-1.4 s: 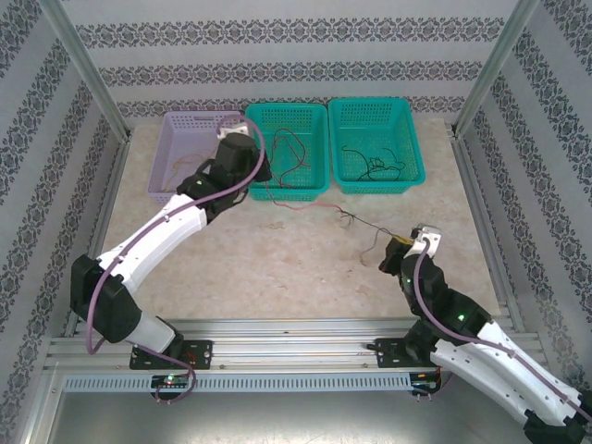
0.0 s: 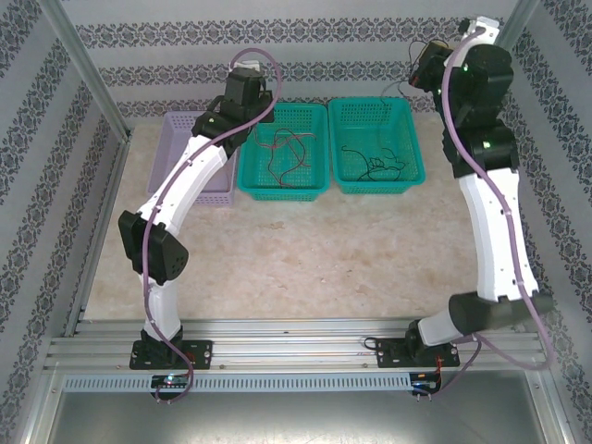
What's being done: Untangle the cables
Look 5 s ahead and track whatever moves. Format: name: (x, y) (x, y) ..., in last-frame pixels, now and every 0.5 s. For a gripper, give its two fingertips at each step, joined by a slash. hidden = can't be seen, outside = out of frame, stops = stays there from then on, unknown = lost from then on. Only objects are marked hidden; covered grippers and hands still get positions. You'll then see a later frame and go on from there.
thin red cable: (277, 140) (277, 145) (278, 150) (279, 153) (281, 154) (288, 166) (290, 173) (290, 174) (290, 175) (283, 170) (276, 165)
thin black cable: (413, 68) (386, 108) (359, 149) (359, 166) stops
robot's left gripper: (257, 98)/(257, 98) (258, 111)/(259, 111) (256, 110)/(256, 110) (258, 113)/(258, 113) (261, 113)/(261, 113) (273, 132)/(273, 132) (279, 141)/(279, 141) (287, 152)/(287, 152) (285, 145)/(294, 147) (275, 139)/(305, 145) (226, 153)/(263, 155)
robot's right gripper: (435, 46)/(435, 46) (411, 65)/(411, 65) (384, 110)/(384, 110) (382, 108)/(396, 113) (389, 109)/(410, 116) (385, 170)/(416, 176) (388, 198)/(421, 202) (387, 208)/(420, 212) (386, 210)/(420, 214) (390, 211)/(425, 216) (410, 207)/(446, 216)

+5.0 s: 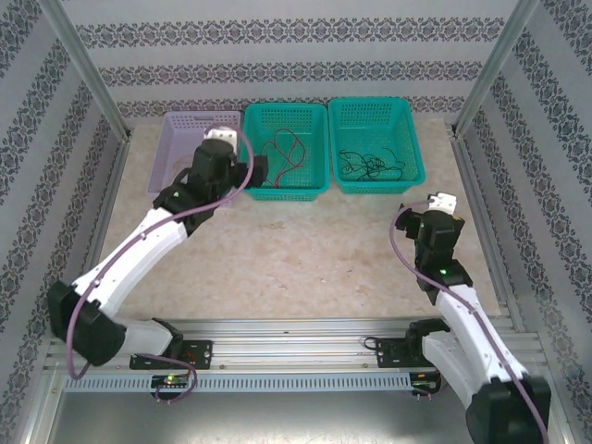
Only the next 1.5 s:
robot's left gripper: (223, 156)/(260, 158) (177, 203)/(214, 201) (159, 217)/(192, 211) (168, 211)/(199, 208)
robot's right gripper: (410, 206)/(445, 215) (395, 202)/(428, 207) (391, 203)/(423, 207) (391, 203)/(423, 207)

